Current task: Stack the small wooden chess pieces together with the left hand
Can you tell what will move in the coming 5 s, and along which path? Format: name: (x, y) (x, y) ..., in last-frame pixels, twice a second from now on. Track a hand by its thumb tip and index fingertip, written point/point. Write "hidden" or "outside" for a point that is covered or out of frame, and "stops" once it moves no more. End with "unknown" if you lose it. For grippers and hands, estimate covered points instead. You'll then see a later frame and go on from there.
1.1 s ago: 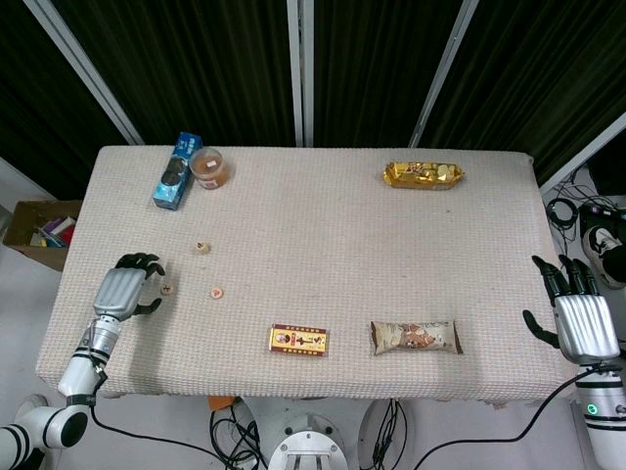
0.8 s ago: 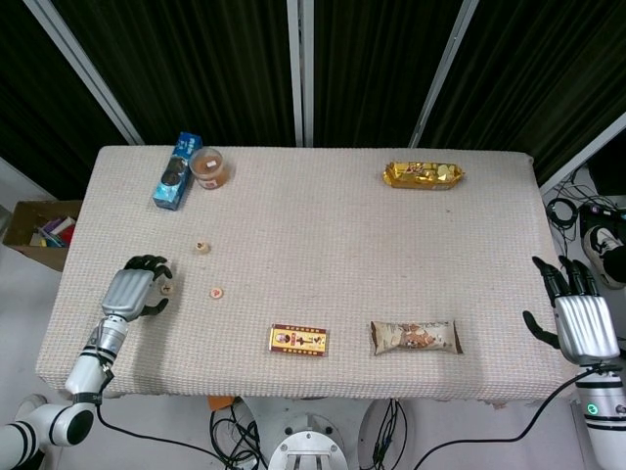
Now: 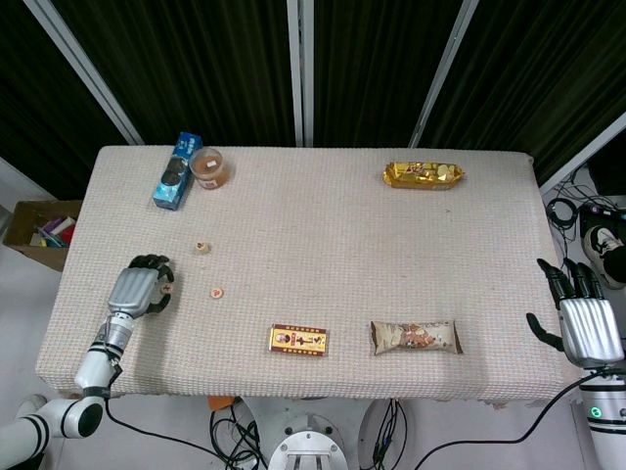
wooden chess piece with black character: (166, 289) (162, 280) (191, 249) (199, 244) (199, 244) (200, 245) (200, 245) (200, 245) (200, 245) hidden (200, 245)
left robot hand: (168, 296)/(171, 281) (163, 287)/(166, 274) (192, 256)/(195, 243) (201, 250)/(203, 238) (202, 250)/(204, 238) (202, 250)/(205, 239) (202, 250)/(204, 238) (202, 250)/(205, 238) (207, 266)/(211, 250) (213, 294)/(219, 278) (214, 299)/(221, 284)
right robot hand: (529, 314)/(539, 259) (528, 313)/(539, 259) (530, 314)/(541, 260) (533, 316)/(545, 261) (534, 316)/(546, 261) (536, 317)/(548, 262) (536, 316)/(549, 262) (536, 317)/(550, 262) (536, 317)/(551, 262) (536, 319)/(551, 264) (538, 322)/(554, 268)

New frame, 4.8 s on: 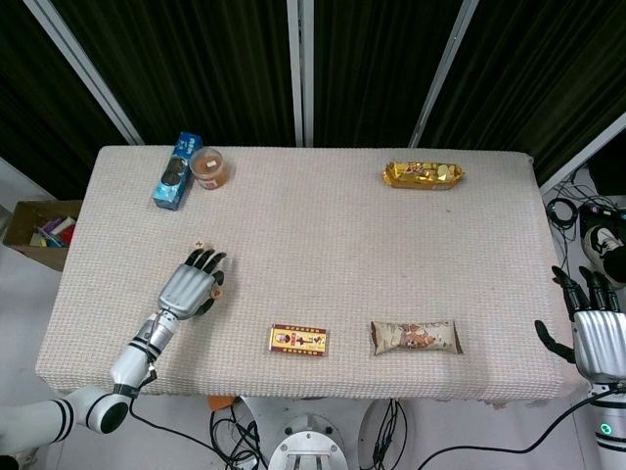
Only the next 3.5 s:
wooden chess piece with red character: (216, 293) (217, 290) (213, 275) (202, 242) stops
left robot hand: (212, 300)/(220, 284) (215, 297)/(222, 284) (212, 282)/(217, 270) (202, 249)/(206, 236) (200, 248)/(204, 235) stops

